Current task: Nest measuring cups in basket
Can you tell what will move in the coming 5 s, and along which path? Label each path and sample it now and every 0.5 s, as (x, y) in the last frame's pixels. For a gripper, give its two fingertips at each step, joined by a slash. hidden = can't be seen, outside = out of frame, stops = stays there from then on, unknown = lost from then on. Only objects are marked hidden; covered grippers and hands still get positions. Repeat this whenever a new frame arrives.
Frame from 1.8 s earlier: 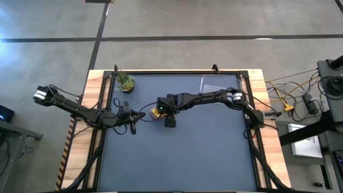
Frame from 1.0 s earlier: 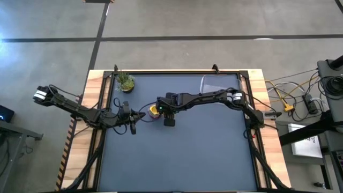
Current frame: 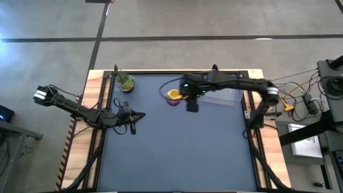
stack of nested colorful measuring cups: (176, 97) (203, 83) (214, 83) (216, 88) (216, 89) (215, 90) stops
robot's left gripper: (145, 114)/(145, 114) (145, 114)/(145, 114) (146, 115)/(146, 115) (146, 115)/(146, 115) (146, 115)/(146, 115) (146, 115)/(146, 115) (146, 115)/(146, 115) (146, 115)/(146, 115) (146, 114)/(146, 115) (145, 114)/(145, 115) (142, 108)/(142, 108)
robot's right gripper: (185, 99)/(185, 95) (210, 87)/(211, 82) (222, 85)/(223, 81) (223, 91)/(224, 87) (222, 95)/(224, 90) (221, 87)/(225, 78) (218, 84)/(219, 83) (216, 85)/(216, 85) (211, 88)/(211, 88) (205, 81)/(205, 81) (215, 80)/(215, 80)

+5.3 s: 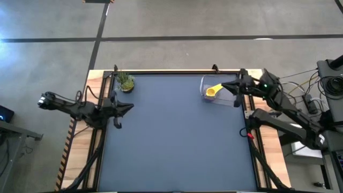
robot's left gripper: (135, 105)/(135, 105) (124, 99)/(124, 100) (125, 101)/(125, 101) (132, 107)/(132, 107) stops
robot's right gripper: (221, 84)/(221, 84) (234, 83)/(234, 83) (234, 86)/(234, 86) (227, 90)/(227, 90) (222, 92)/(222, 92) stops

